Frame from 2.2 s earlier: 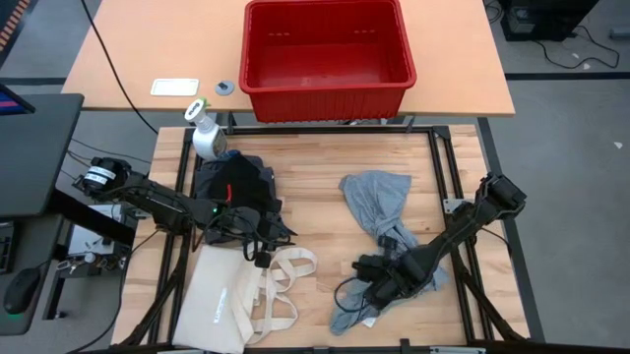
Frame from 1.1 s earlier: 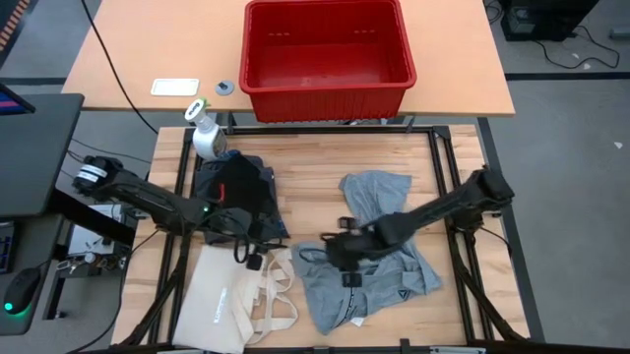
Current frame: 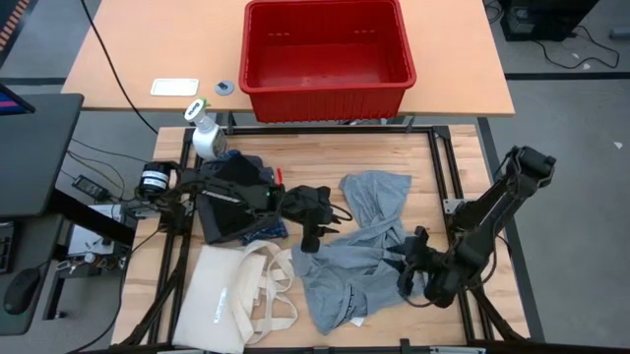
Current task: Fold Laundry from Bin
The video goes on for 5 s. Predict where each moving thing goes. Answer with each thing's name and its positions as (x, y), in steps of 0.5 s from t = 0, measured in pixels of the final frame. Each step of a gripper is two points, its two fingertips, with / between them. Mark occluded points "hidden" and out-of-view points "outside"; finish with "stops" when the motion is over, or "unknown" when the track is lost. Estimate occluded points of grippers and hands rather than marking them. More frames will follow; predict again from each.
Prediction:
gray-blue t-shirt: (364, 258) (364, 258) (364, 258) (364, 258) (364, 258) (364, 256) (359, 251) (348, 242) (341, 236) stops
robot's left gripper: (340, 224)/(338, 232) (341, 222)/(340, 230) (341, 216)/(340, 224) (364, 222)/(364, 229) (373, 223)/(372, 231) (374, 226)/(374, 231) (372, 192)/(372, 193) (288, 167)/(288, 168) (295, 165)/(296, 172) (320, 179)/(320, 191) (331, 180)/(329, 190)
robot's right gripper: (383, 260)/(387, 250) (374, 266)/(376, 255) (385, 231)/(391, 220) (385, 227)/(392, 216) (391, 233)/(397, 222) (391, 233)/(397, 222) (392, 238)/(397, 227) (391, 239)/(396, 227) (389, 239)/(395, 227) stops

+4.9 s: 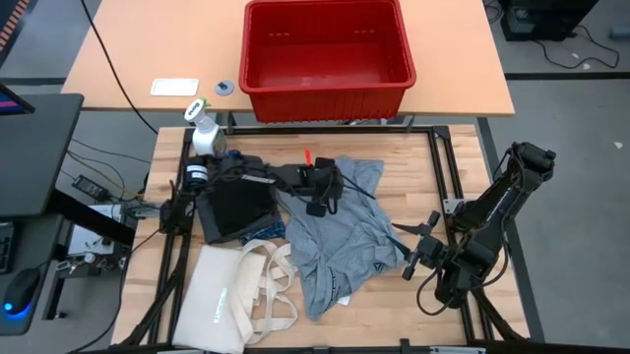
gray-blue t-shirt: (341, 236) (341, 236) (341, 236) (341, 235) (339, 229) (328, 215) (321, 208) stops
robot's left gripper: (331, 181)/(329, 191) (335, 175)/(334, 186) (334, 175)/(334, 183) (335, 179)/(335, 179) (336, 157)/(336, 158) (292, 118)/(292, 119) (289, 122)/(293, 131) (312, 170)/(314, 183) (299, 218)/(300, 231) (295, 228)/(296, 241) (295, 225)/(296, 238)
robot's right gripper: (386, 235)/(392, 224) (386, 235)/(392, 224) (386, 235)/(392, 224) (386, 236)/(391, 224) (385, 236)/(391, 225) (383, 238)/(388, 227) (365, 240)/(369, 229) (350, 236)/(353, 226) (348, 217)/(352, 205) (353, 208)/(354, 205) (366, 223)/(366, 222)

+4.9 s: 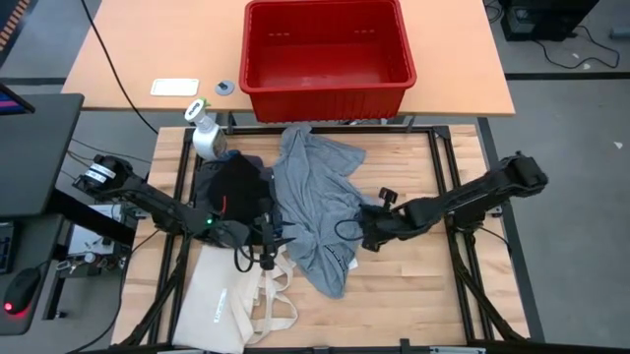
gray-blue t-shirt: (321, 208) (330, 211) (346, 216) (365, 228) (365, 228) (365, 228) (365, 228) (364, 229) (362, 230) (357, 236) (351, 242)
robot's left gripper: (295, 225)/(296, 238) (294, 225)/(295, 238) (295, 225)/(296, 238) (295, 225)/(296, 238) (295, 247)/(292, 260) (292, 257)/(290, 270) (299, 249)/(298, 260) (298, 257)/(298, 257) (268, 245)/(268, 245) (235, 274)/(234, 275) (243, 248)/(242, 255)
robot's right gripper: (363, 215)/(363, 213) (396, 227)/(396, 227) (440, 235)/(441, 234) (464, 261)/(465, 260) (467, 275)/(473, 269) (421, 270)/(428, 264) (411, 279)/(417, 271) (410, 279)/(416, 272) (409, 279)/(415, 272) (411, 278)/(416, 270) (363, 284)/(363, 273)

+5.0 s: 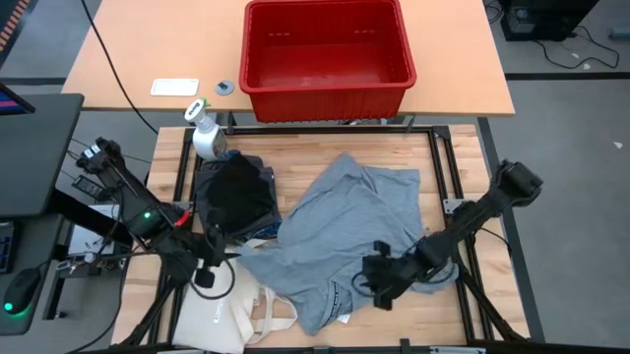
robot's left gripper: (243, 248)/(242, 255) (239, 234)/(238, 251) (239, 234)/(238, 250) (239, 234)/(238, 250) (240, 235)/(238, 251) (285, 250)/(283, 264) (294, 241)/(294, 254) (292, 242)/(292, 255) (291, 246)/(289, 260) (321, 204)/(320, 216) (350, 172)/(350, 181)
robot's right gripper: (363, 284)/(363, 273) (348, 279)/(348, 269) (339, 280)/(338, 270) (340, 272)/(340, 271) (347, 281)/(347, 280) (350, 283)/(350, 282) (359, 296)/(359, 295) outside/(399, 352) outside (398, 252)/(399, 252) (396, 195)/(396, 195)

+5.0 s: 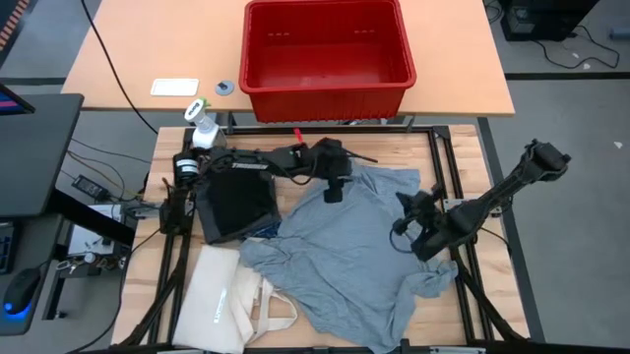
robot's left gripper: (350, 172)/(350, 181) (355, 183)/(354, 192) (351, 182)/(350, 192) (350, 184)/(349, 194) (338, 179)/(338, 188) (351, 173)/(351, 183) (349, 162)/(349, 171) (348, 165)/(348, 165) (347, 152)/(347, 153) (340, 155)/(341, 156) (340, 152)/(341, 156)
robot's right gripper: (396, 195)/(396, 195) (393, 187)/(393, 186) (387, 172)/(387, 171) (381, 163)/(381, 163) (370, 170)/(370, 170) (376, 169)/(377, 169) (391, 163)/(392, 162) (394, 163)/(394, 163) (393, 164)/(393, 163) (373, 185)/(373, 184) (369, 186)/(369, 185)

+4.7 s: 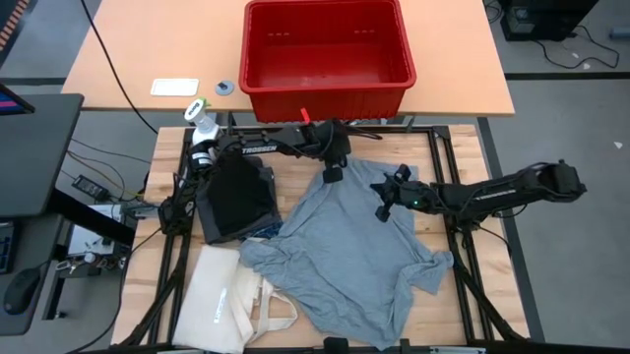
robot's left gripper: (341, 156)/(342, 158) (341, 154)/(342, 159) (356, 158)/(354, 171) (348, 156)/(348, 166) (341, 149)/(340, 159) (343, 146)/(342, 156) (343, 152)/(343, 153) (320, 119)/(320, 119) (281, 121)/(282, 122) (291, 119)/(295, 131) (276, 118)/(282, 130)
robot's right gripper: (370, 186)/(370, 185) (369, 187)/(369, 186) (368, 186)/(369, 186) (368, 186)/(368, 185) (368, 186)/(368, 185) (368, 186)/(368, 185) (368, 186)/(368, 185) (368, 186)/(368, 185) (368, 186)/(368, 185) (376, 181)/(377, 180) (396, 174)/(402, 166)

